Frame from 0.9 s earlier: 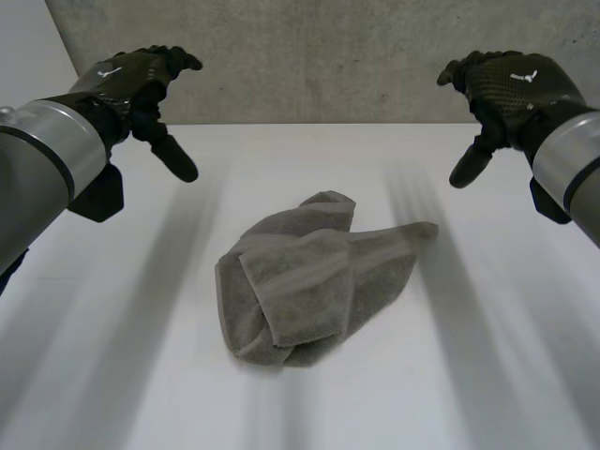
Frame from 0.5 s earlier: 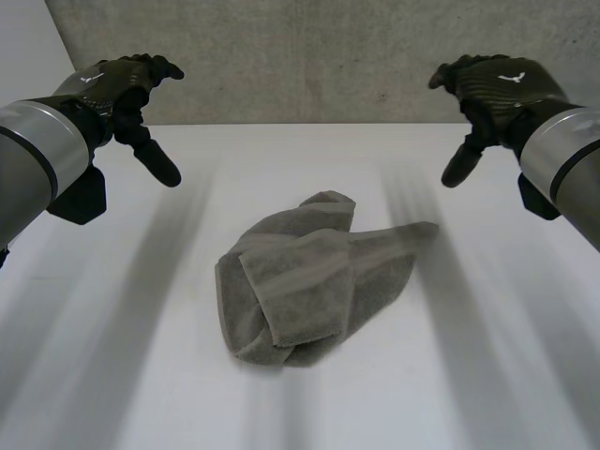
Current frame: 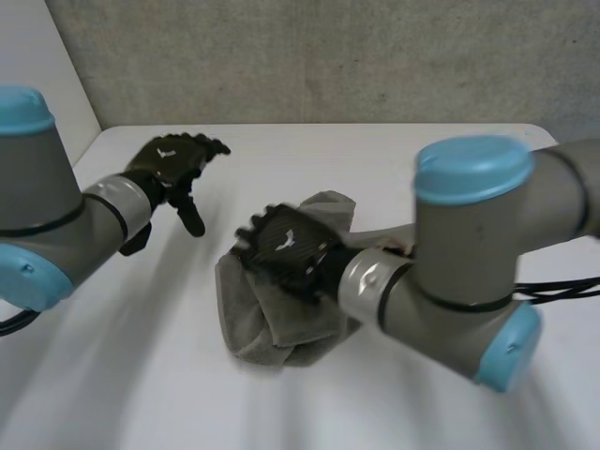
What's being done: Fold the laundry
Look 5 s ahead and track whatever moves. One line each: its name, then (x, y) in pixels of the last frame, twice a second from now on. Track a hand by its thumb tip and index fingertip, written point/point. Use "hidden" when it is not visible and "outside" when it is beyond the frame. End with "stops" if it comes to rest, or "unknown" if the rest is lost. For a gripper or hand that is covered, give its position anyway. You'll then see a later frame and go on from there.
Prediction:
gray towel: (310, 277) (310, 276) (318, 270) (327, 265) (345, 257) (329, 126) (321, 216) (319, 249) stops
left robot hand: (199, 233)/(228, 152) (203, 274)/(245, 216) (214, 282)/(252, 231) (225, 291)/(260, 245) (234, 252)/(256, 226) (169, 90)/(180, 70) (161, 253)/(174, 229) (150, 293)/(162, 267) (140, 288)/(152, 262) stops
right robot hand: (269, 285)/(234, 251) (257, 293)/(241, 283) (329, 271)/(311, 253) (402, 249)/(382, 223) (455, 218)/(438, 193) (490, 89)/(480, 60) (448, 291)/(412, 223) (444, 309)/(390, 235) (435, 300)/(380, 248) (425, 302)/(379, 258) (422, 284)/(393, 258)

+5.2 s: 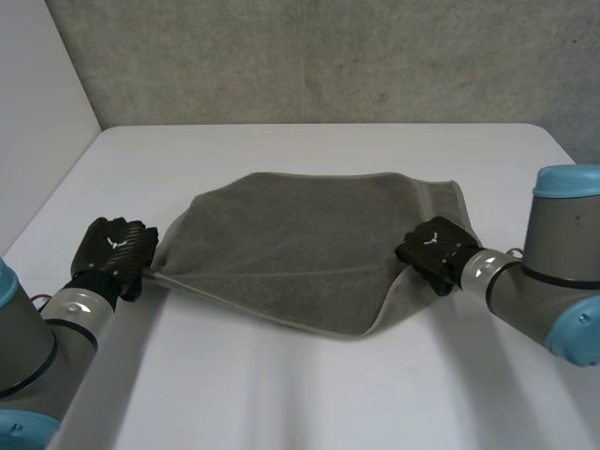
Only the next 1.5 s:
left robot hand: (139, 290)/(151, 262) (146, 300)/(157, 273) (120, 262)/(132, 236) (95, 223)/(106, 199)
right robot hand: (421, 275)/(400, 257) (507, 260)/(495, 241) (531, 237)/(516, 215) (556, 215)/(536, 189)

